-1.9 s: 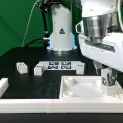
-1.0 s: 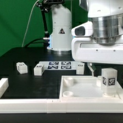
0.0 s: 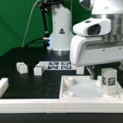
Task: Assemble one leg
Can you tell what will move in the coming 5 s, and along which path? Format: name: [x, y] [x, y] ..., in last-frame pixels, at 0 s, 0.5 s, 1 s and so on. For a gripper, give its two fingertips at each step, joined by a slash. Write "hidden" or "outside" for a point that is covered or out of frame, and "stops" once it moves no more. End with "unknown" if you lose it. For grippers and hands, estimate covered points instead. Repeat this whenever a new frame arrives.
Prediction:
gripper: [96, 79]/[118, 76] [102, 78]/[112, 77] [103, 77]/[114, 78] [105, 77]/[114, 80] [105, 76]/[115, 81] [103, 75]/[119, 82] [99, 77]/[122, 80] [99, 79]/outside [102, 80]/[116, 78] [104, 79]/[115, 78] [105, 79]/[115, 80]

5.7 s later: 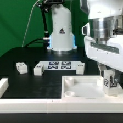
gripper: [106, 77]/[114, 82] [102, 77]/[120, 83] [98, 79]/[122, 80] [100, 81]/[122, 78] [105, 80]/[116, 79] [105, 80]/[116, 80] [107, 79]/[115, 81] [107, 79]/[114, 82] [100, 78]/[122, 82] [99, 80]/outside [103, 81]/[117, 80]

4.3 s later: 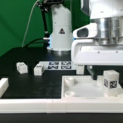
gripper: [98, 80]/[122, 81] [99, 81]/[122, 79] [105, 81]/[115, 80] [103, 80]/[114, 81] [106, 80]/[113, 82] [107, 79]/[112, 82] [102, 78]/[119, 83] [99, 79]/[122, 81] [98, 81]/[122, 80] [104, 81]/[114, 80] [104, 80]/[115, 81]

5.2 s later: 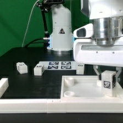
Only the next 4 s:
white table leg with tags: [109, 84] [110, 84] [110, 84] [110, 84] [110, 84] [109, 84] [108, 84] [101, 84] [93, 83]
white square tabletop: [92, 88] [92, 88] [92, 88] [92, 88] [92, 88] [91, 88] [91, 88] [84, 87] [80, 86]
gripper: [104, 80]/[114, 82] [107, 79]/[112, 82] [106, 79]/[114, 83] [102, 78]/[122, 82] [99, 80]/outside [98, 83]/[117, 81] [102, 82]/[113, 82] [97, 82]/[107, 83] [90, 81]/[99, 83]

